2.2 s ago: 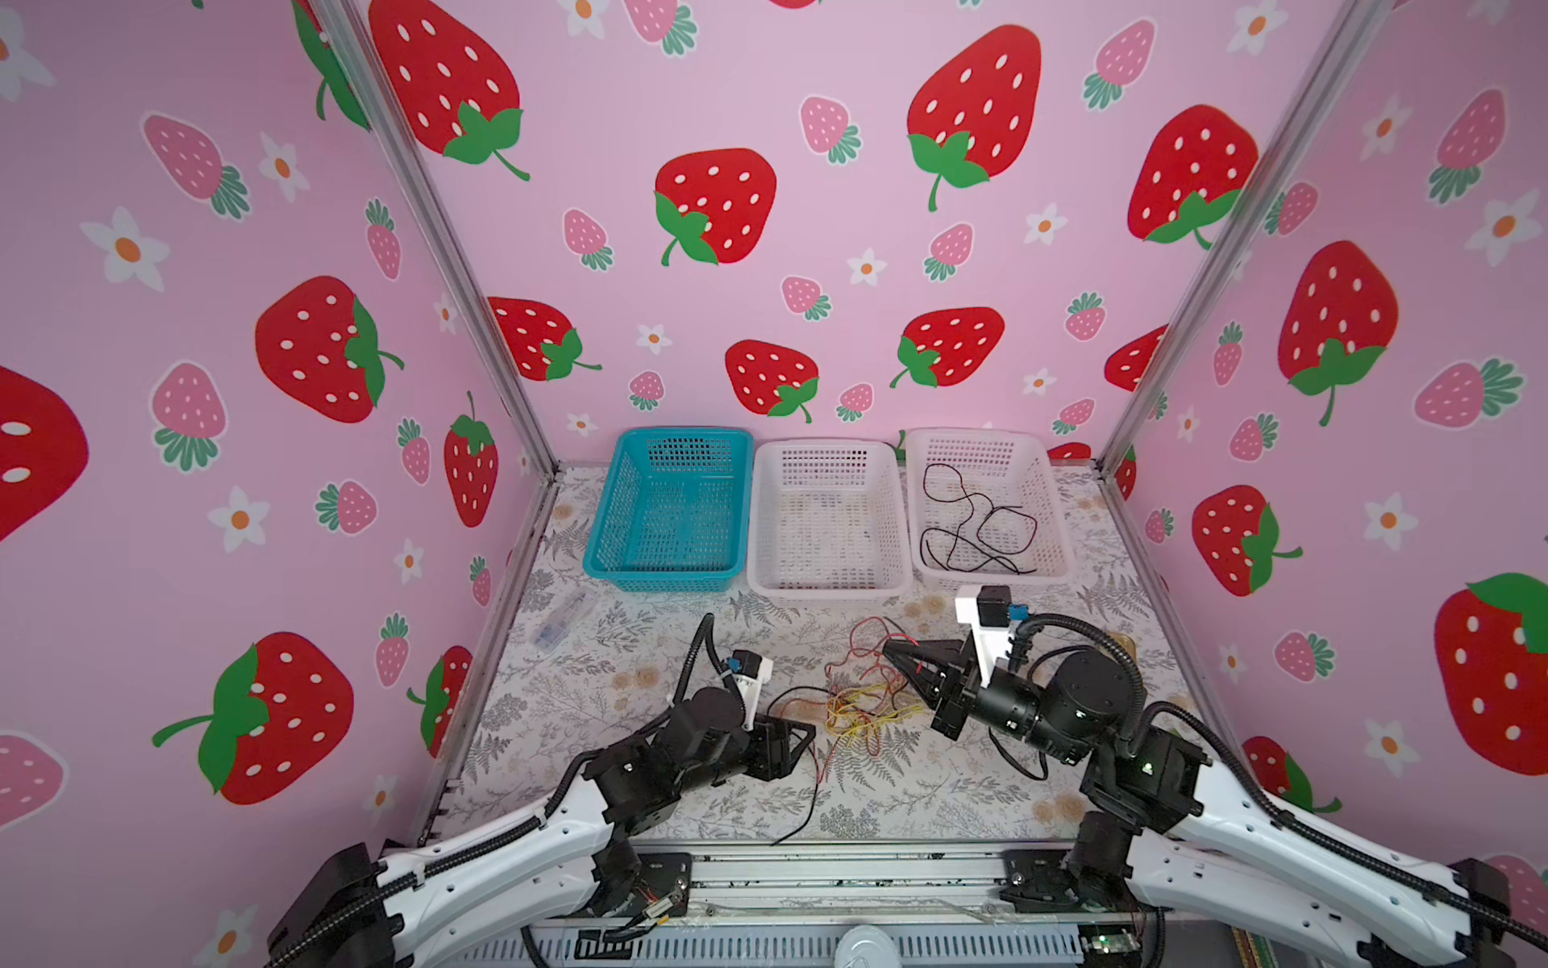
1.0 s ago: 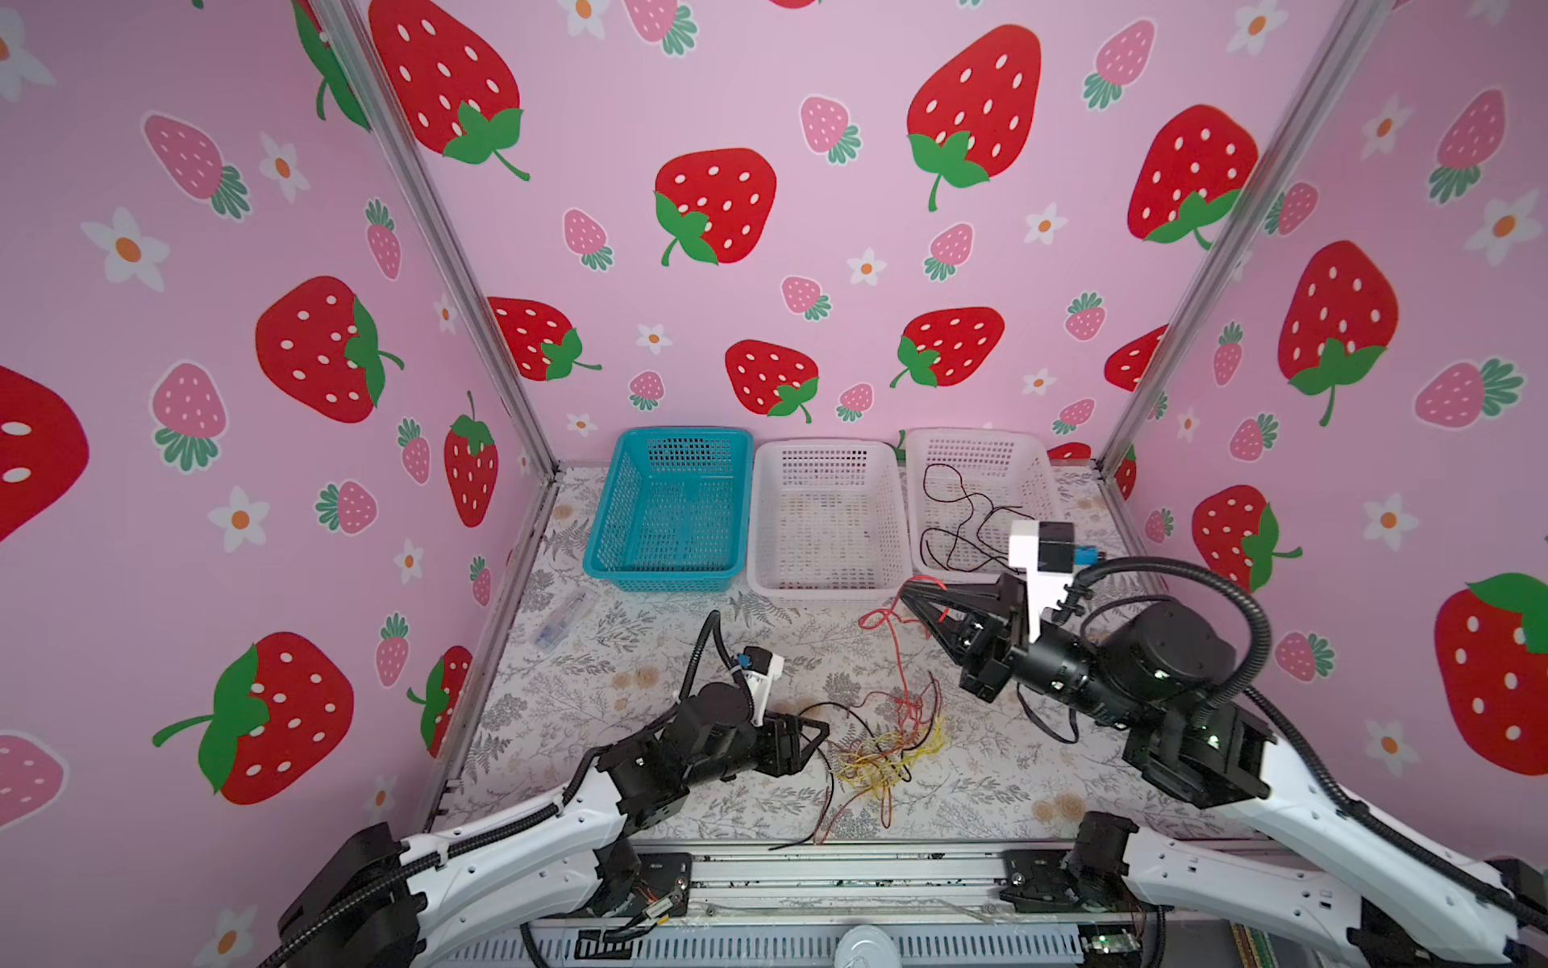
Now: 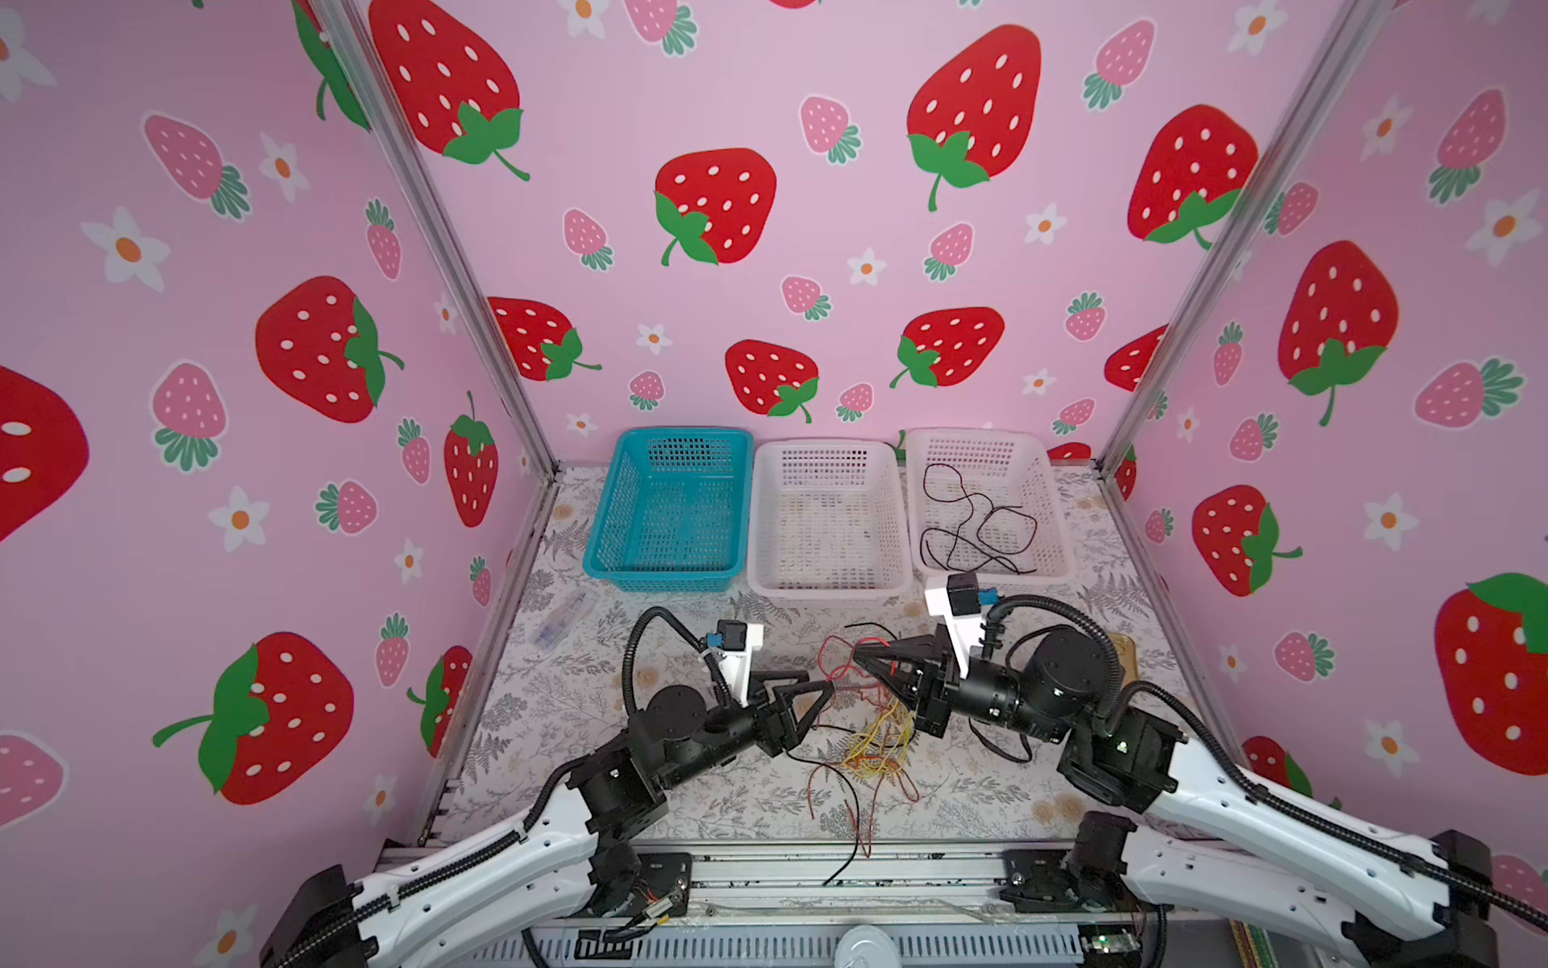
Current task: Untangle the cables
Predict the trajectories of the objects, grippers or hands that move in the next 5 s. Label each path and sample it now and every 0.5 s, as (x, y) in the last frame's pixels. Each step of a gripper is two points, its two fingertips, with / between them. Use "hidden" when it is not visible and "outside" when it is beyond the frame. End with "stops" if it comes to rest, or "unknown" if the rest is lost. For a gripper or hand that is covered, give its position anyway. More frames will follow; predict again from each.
red cable: (847, 670) (847, 675) (848, 683) (845, 677) (839, 674) (843, 667) (854, 657) (851, 638) (846, 630) (835, 607) (825, 535)
robot's left gripper: (808, 674)/(830, 685) (807, 666)/(835, 691) (820, 669)/(849, 704) (800, 654)/(832, 686) (800, 661)/(825, 687) (815, 669)/(818, 673) (822, 658)/(823, 659) (822, 647)/(824, 649) (823, 647)/(824, 648) (801, 626)/(802, 627) (774, 518)/(776, 518)
robot's right gripper: (854, 656)/(854, 655) (851, 672)/(852, 671) (853, 682)/(853, 682) (851, 689)/(851, 689) (846, 695)/(846, 695) (847, 693)/(847, 690) (890, 672)/(901, 651) (886, 694)/(900, 684) (879, 680)/(886, 676) (882, 669)/(885, 668) (934, 646)/(972, 637)

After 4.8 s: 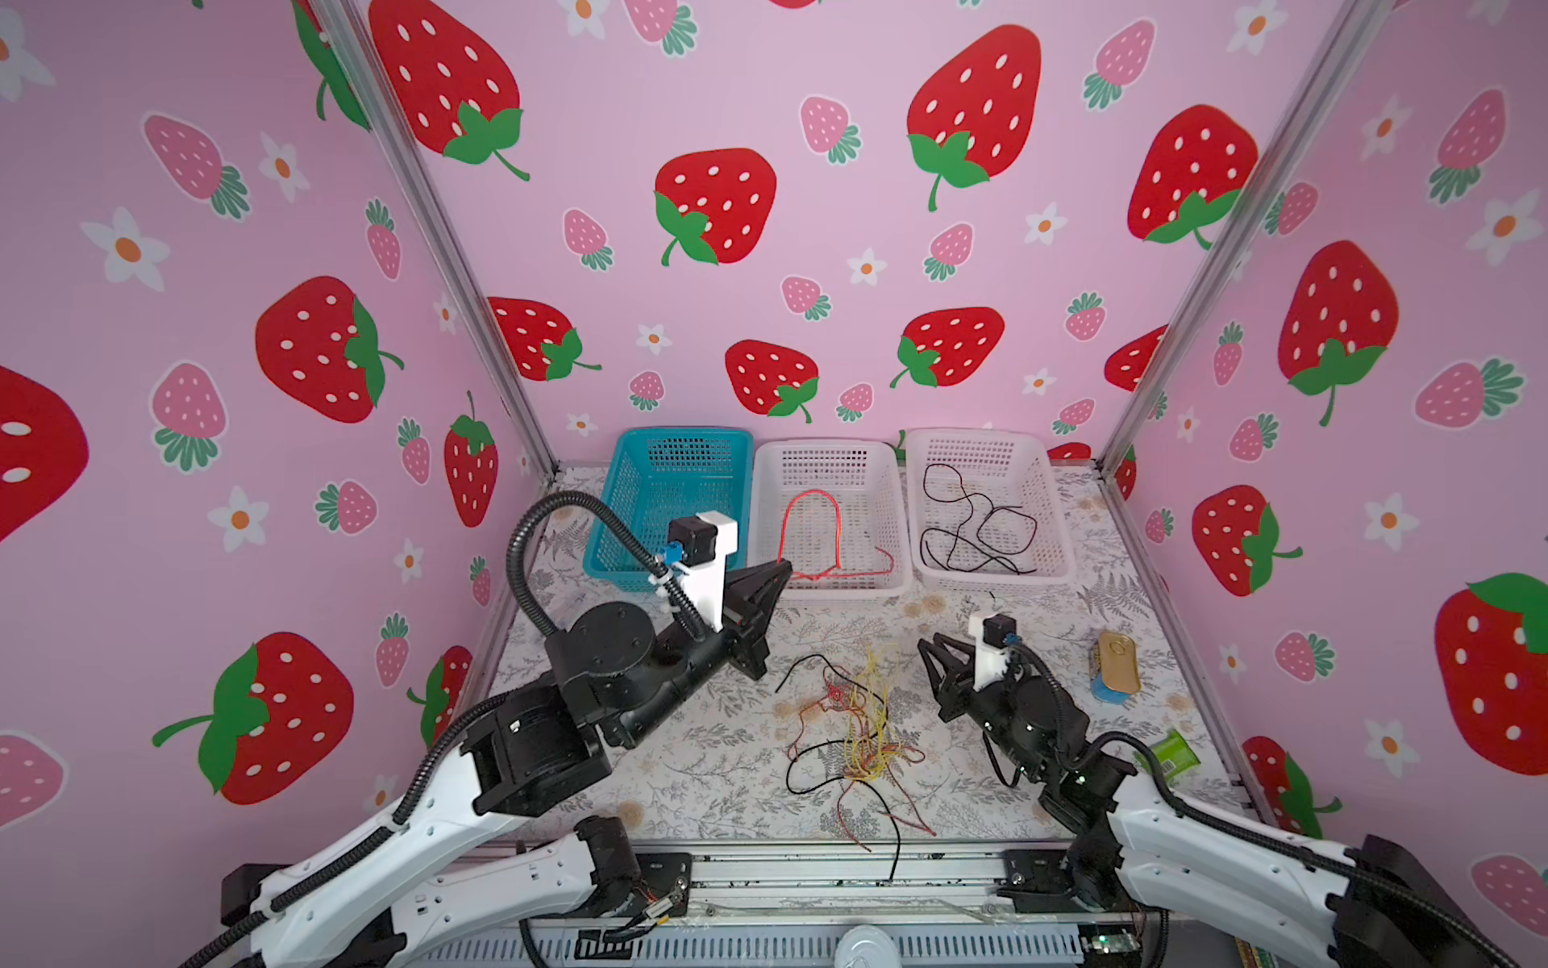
robot's left gripper: (787, 565)/(788, 565) (795, 504)/(796, 505) (801, 526)/(809, 527) (808, 511)/(827, 515) (783, 532)/(809, 534) (810, 668)/(836, 668) (827, 685)/(852, 682) (823, 679)/(847, 677) (828, 672)/(850, 667) (845, 663)/(861, 658) (854, 635)/(855, 635)
robot's right gripper: (920, 643)/(934, 638) (930, 655)/(978, 645) (937, 650)/(986, 643) (931, 655)/(981, 646) (888, 659)/(933, 642) (889, 668)/(933, 655) (892, 660)/(918, 652) stops

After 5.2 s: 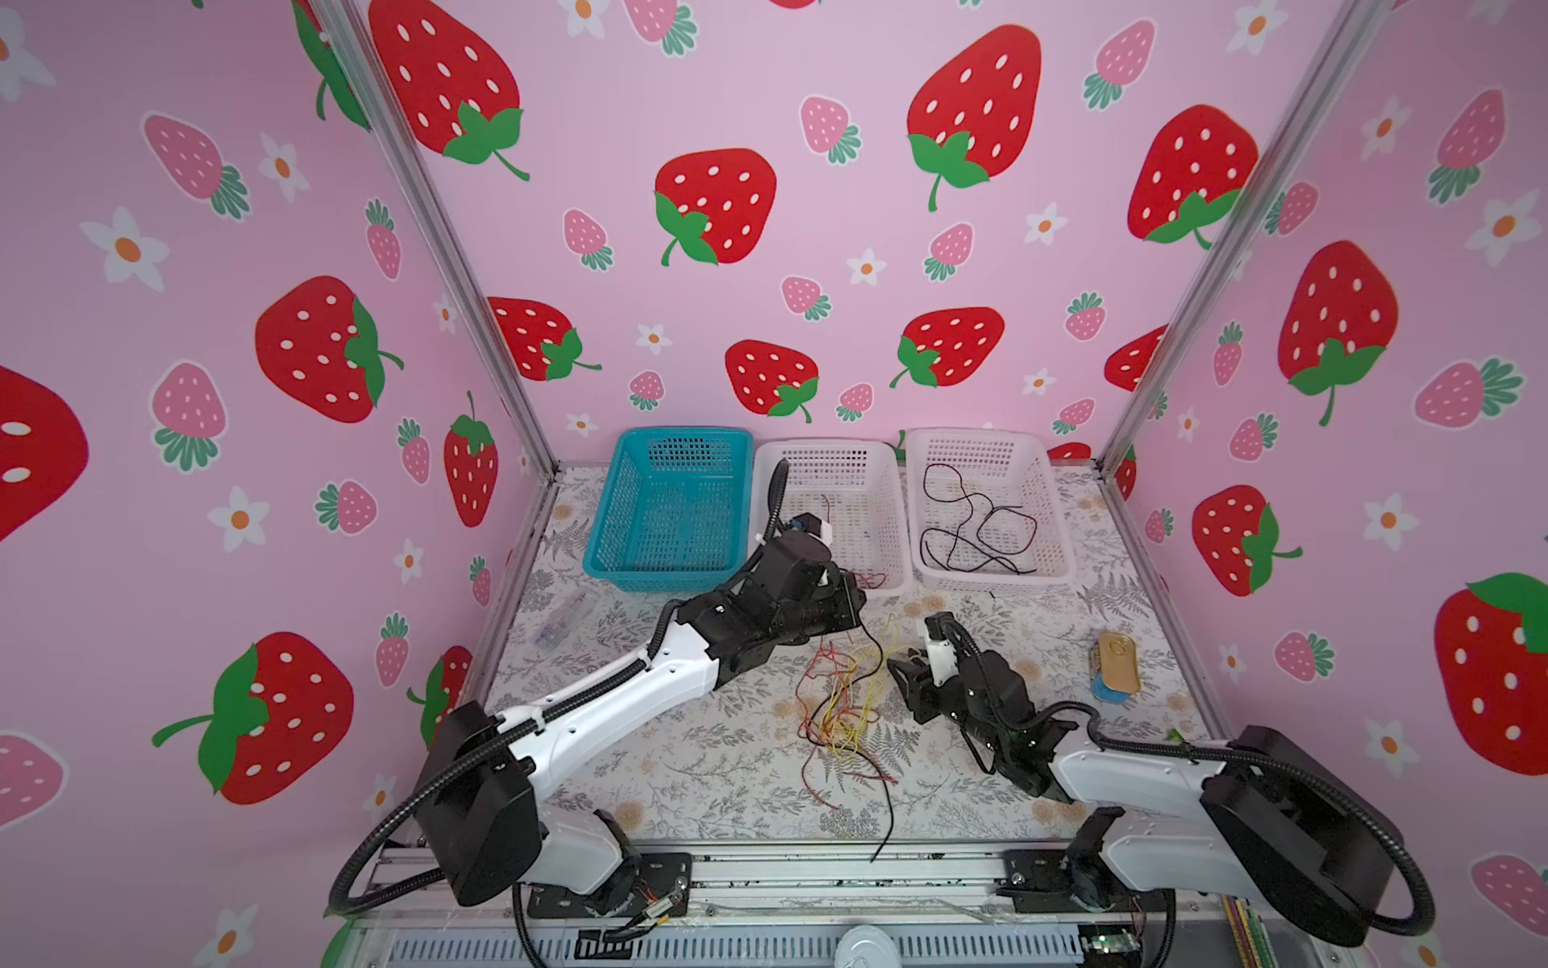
black cable: (854, 716) (844, 667) (840, 658) (845, 648) (859, 610) (900, 526) (965, 443) (1001, 447) (1007, 478) (985, 514) (971, 527)
robot's left gripper: (863, 597)/(864, 596) (866, 536)/(868, 536) (875, 548)/(877, 548) (850, 551)/(854, 551) (793, 633)/(819, 634) (746, 634)/(787, 643) (674, 640)/(739, 662) stops
robot's right gripper: (889, 663)/(908, 655) (888, 667)/(908, 657) (860, 655)/(883, 620) (860, 639)/(860, 638) (879, 541)/(880, 541) (935, 442)/(936, 442) (1012, 372)/(1012, 372) (1062, 367)/(1063, 368) (1061, 396)/(1062, 396) (1005, 455)/(1006, 455) (981, 480)/(995, 483)

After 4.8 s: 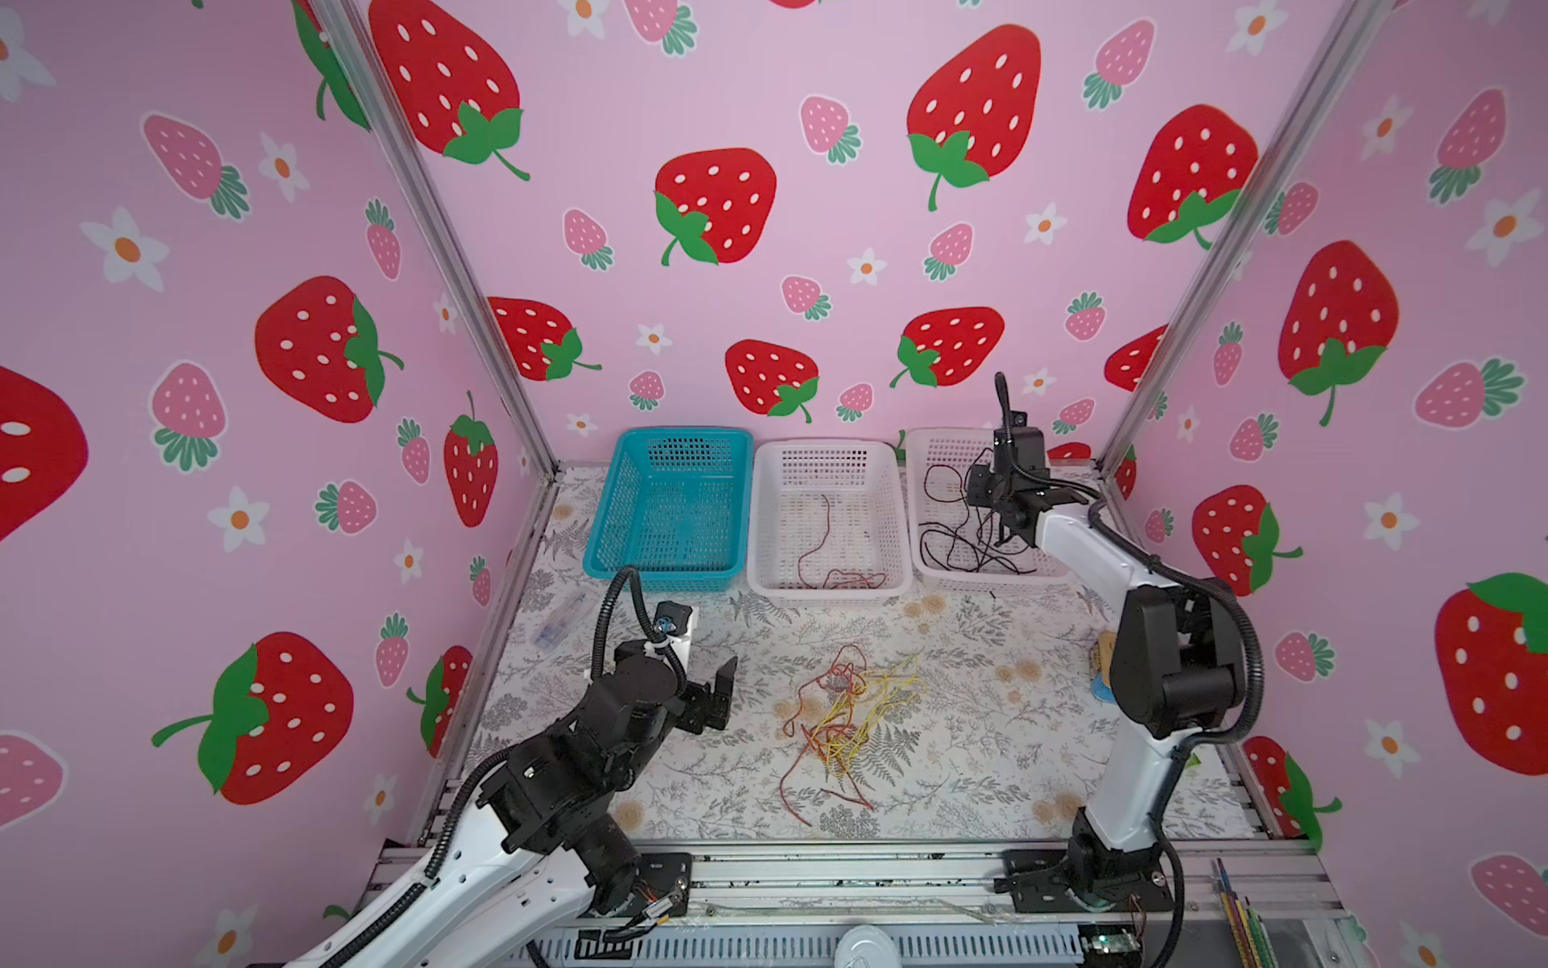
red cable: (817, 770) (817, 770) (817, 770) (817, 770) (817, 770) (817, 770) (817, 770) (817, 770) (815, 770) (810, 753) (830, 722)
robot's left gripper: (667, 640)/(733, 661) (667, 640)/(733, 661) (670, 642)/(735, 664) (684, 649)/(746, 674) (688, 650)/(750, 677) (695, 654)/(755, 682) (699, 657)/(758, 686) (699, 657)/(758, 686) (699, 657)/(759, 687) (703, 657)/(762, 686) (735, 670)/(787, 682)
robot's right gripper: (988, 476)/(992, 476) (979, 480)/(1000, 485) (971, 478)/(996, 486) (885, 625)/(907, 626) (860, 698)/(879, 697) (837, 716)/(856, 712) (827, 745)/(849, 728) (830, 752)/(850, 732) (829, 730)/(829, 729) (863, 702)/(863, 702) (896, 685)/(896, 685)

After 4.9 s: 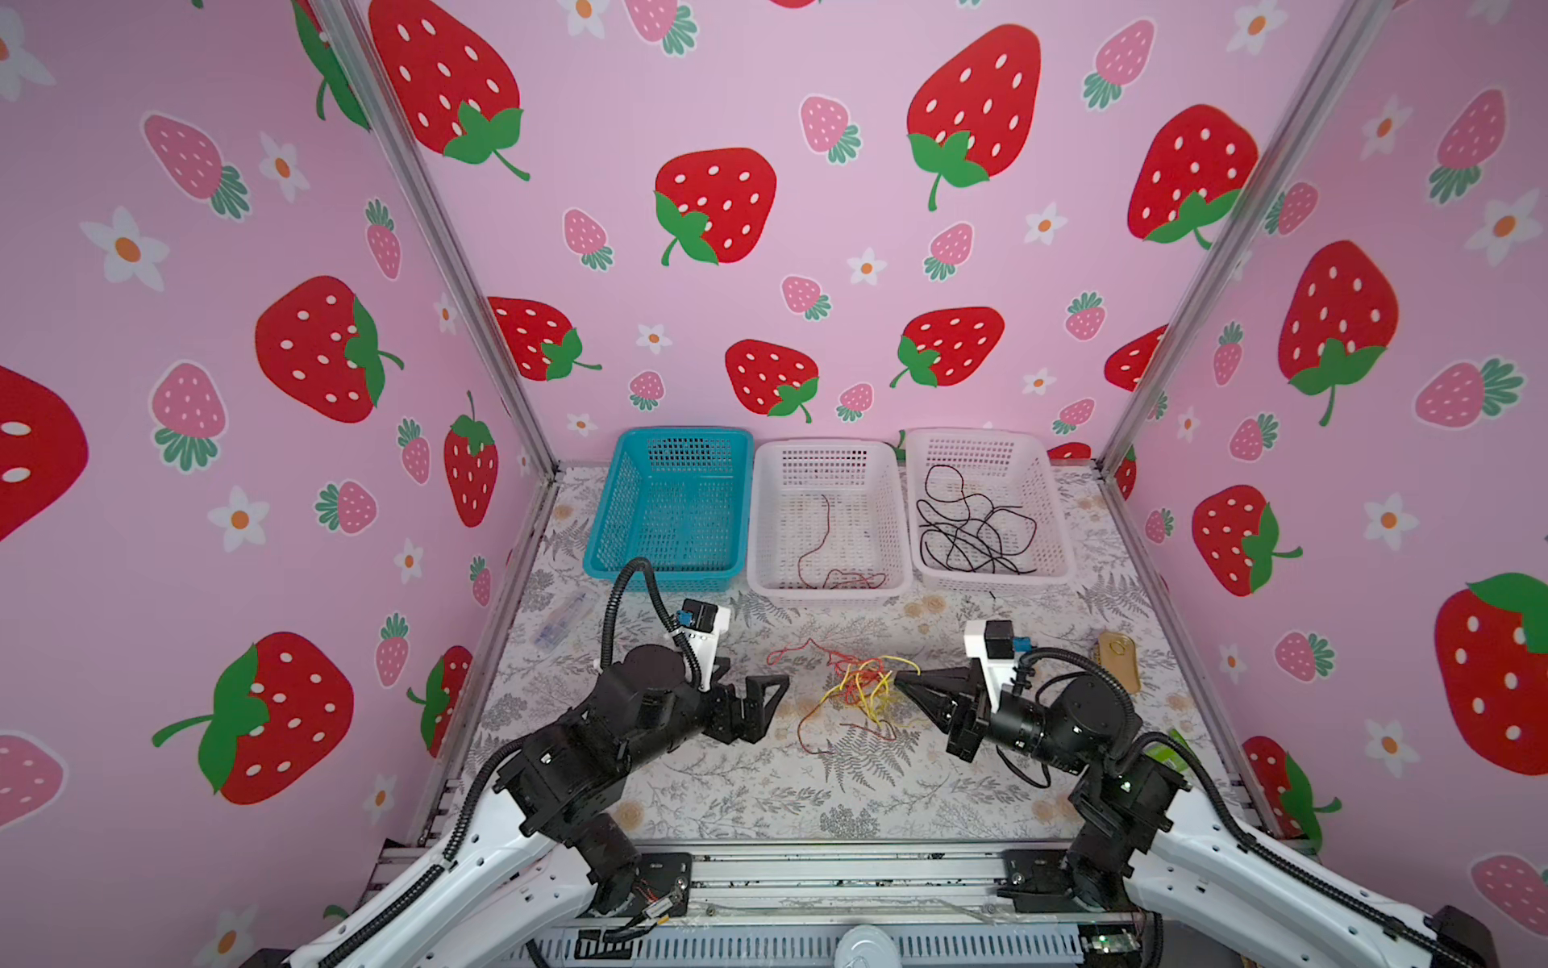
yellow cable: (866, 687) (866, 711) (862, 715) (857, 725) (856, 746) (856, 754) (856, 755) (851, 739) (856, 711) (864, 696) (856, 696)
red cable: (830, 716) (830, 746) (824, 750) (824, 758) (825, 785) (823, 793) (820, 794) (804, 779) (803, 761) (786, 792) (781, 801)
red cable: (837, 670) (840, 700) (837, 706) (835, 716) (842, 739) (844, 747) (844, 748) (831, 733) (821, 686) (835, 669) (830, 660)
robot's left gripper: (731, 662)/(785, 680) (749, 689)/(786, 684) (768, 694)/(797, 691) (772, 668)/(808, 709) (807, 696)/(829, 742) (826, 720)/(836, 750) (832, 723)/(839, 745) (831, 730)/(831, 732) (799, 696)/(800, 697) (780, 666)/(781, 667) (764, 648)/(765, 648)
robot's right gripper: (895, 681)/(896, 680) (898, 701)/(898, 701) (890, 701)/(890, 700) (881, 715)/(881, 714) (877, 733)/(877, 732) (876, 738)/(876, 738) (876, 742)/(876, 741) (876, 732)/(876, 731) (890, 708)/(890, 708) (911, 695)/(911, 695) (916, 687)/(925, 687)

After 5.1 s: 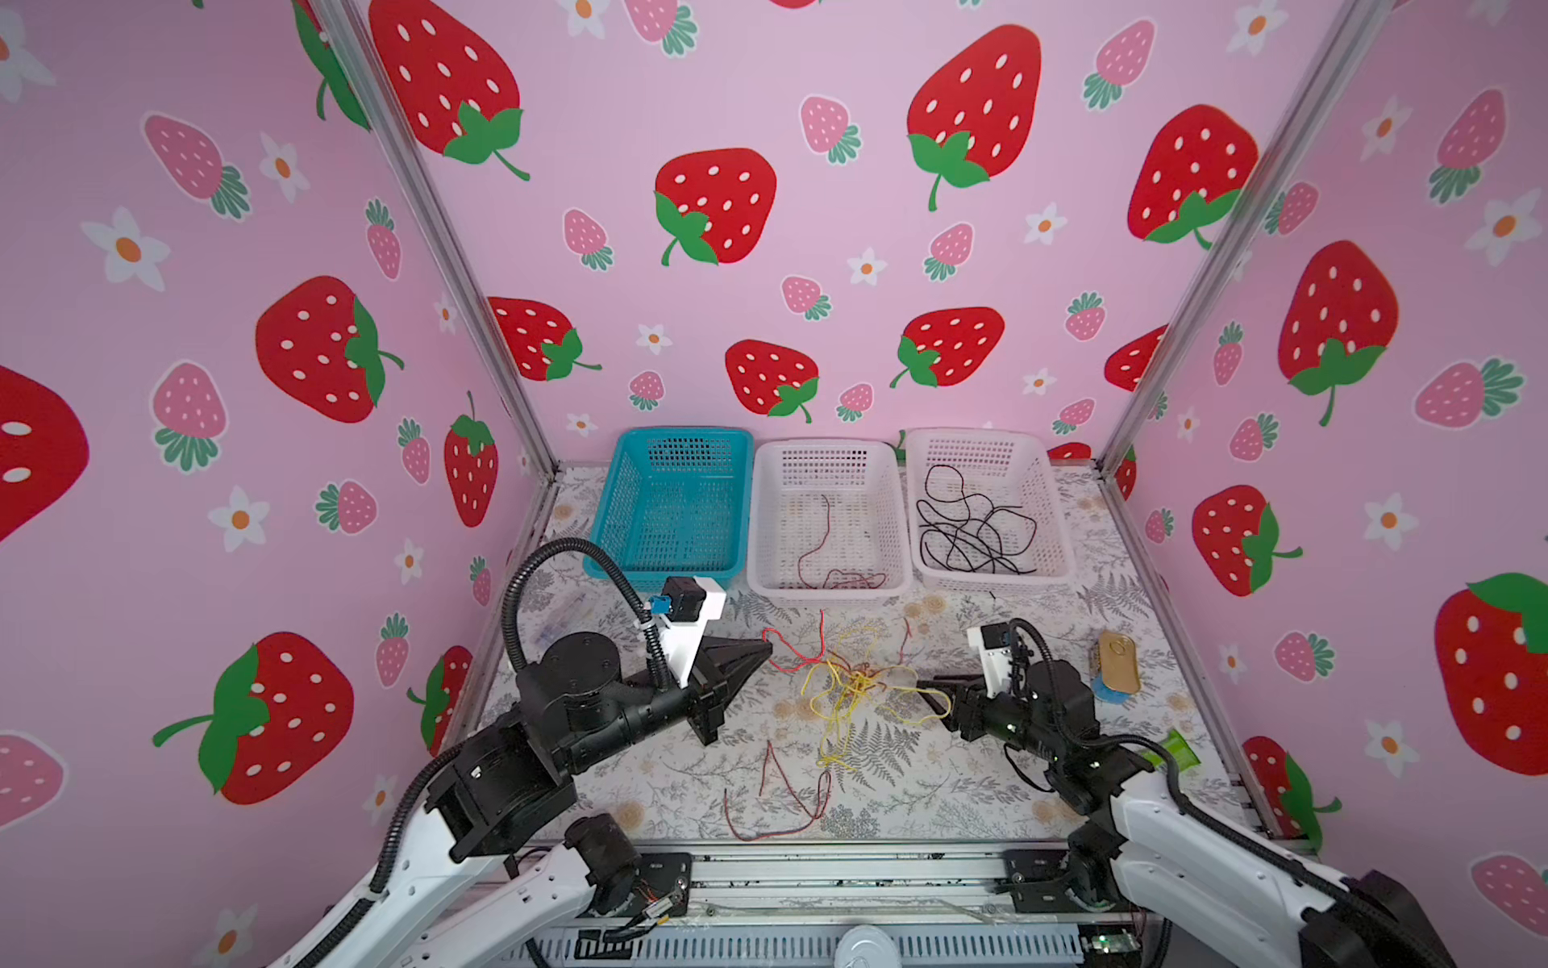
yellow cable: (854, 697) (825, 707) (821, 721) (820, 722) (818, 708) (835, 688) stops
red cable: (827, 658) (820, 658) (828, 664) (828, 664) (794, 651) (772, 619) (779, 614) (785, 608) (780, 609) (773, 610) (766, 612)
robot's left gripper: (769, 645)/(770, 645) (807, 643)/(807, 644) (819, 649)/(820, 650) (818, 649)/(818, 650) (779, 637)/(780, 637) (698, 592)/(699, 592) (718, 599)/(718, 599) (760, 601)/(761, 601) (765, 601)/(766, 601) (759, 605)/(759, 606) (730, 606)/(731, 606)
robot's right gripper: (918, 686)/(933, 684) (906, 696)/(921, 685) (847, 708)/(862, 682) (839, 699)/(849, 685) (853, 706)/(853, 706) (910, 702)/(910, 702) (889, 677)/(903, 674) (844, 695)/(861, 673) (829, 694)/(846, 671) (815, 685)/(817, 682) (821, 693)/(822, 690)

